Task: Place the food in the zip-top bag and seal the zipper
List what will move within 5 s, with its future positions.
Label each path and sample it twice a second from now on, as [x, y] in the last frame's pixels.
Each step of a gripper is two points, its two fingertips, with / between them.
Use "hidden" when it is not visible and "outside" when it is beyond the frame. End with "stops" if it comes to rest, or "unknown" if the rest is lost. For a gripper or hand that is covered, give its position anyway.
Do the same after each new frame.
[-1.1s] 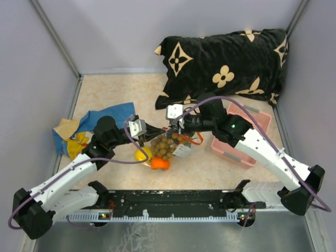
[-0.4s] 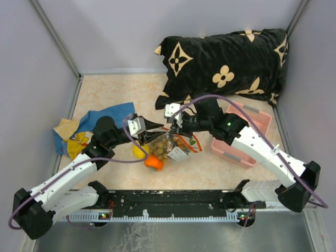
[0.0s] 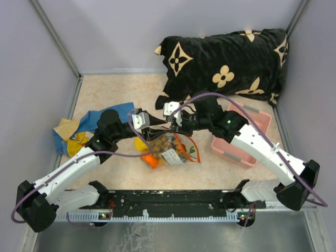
clear zip-top bag of fruit: [167, 149] [168, 149] [169, 149] [178, 147] [187, 146] [188, 146] [186, 146] [186, 147] [186, 147] [185, 147] [182, 146]
robot's left gripper: [168, 123]/[169, 130] [168, 127]/[169, 130] [166, 128]/[166, 128] [158, 122]/[158, 122] [148, 116]/[148, 116] [155, 116]/[158, 121] [172, 121]/[174, 132] [178, 128]/[178, 136] [174, 130]/[175, 138] [173, 134]/[173, 134] [168, 132]/[168, 132]
robot's right gripper: [169, 130]/[169, 129] [169, 130]/[170, 129] [171, 129]/[171, 129] [180, 130]/[180, 129] [191, 133]/[191, 132] [191, 133]/[191, 132] [186, 132]/[186, 132] [185, 133]/[185, 132] [184, 131]/[184, 131] [186, 133]/[186, 132] [199, 132]/[200, 131]

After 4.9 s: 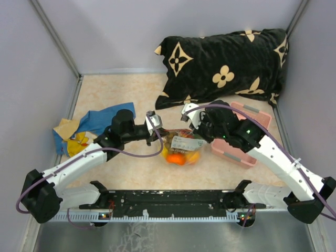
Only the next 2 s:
clear zip-top bag of fruit: [182, 146] [179, 141] [173, 135] [166, 130] [164, 130]
robot's left gripper: [168, 132]/[168, 132] [163, 127]/[163, 127] [159, 124]/[159, 124] [140, 114]/[150, 117] [106, 116]/[125, 116]
robot's right gripper: [197, 132]/[197, 131] [206, 129]/[207, 128] [197, 127]/[208, 119] [225, 122]/[243, 121] [250, 127]/[268, 130]

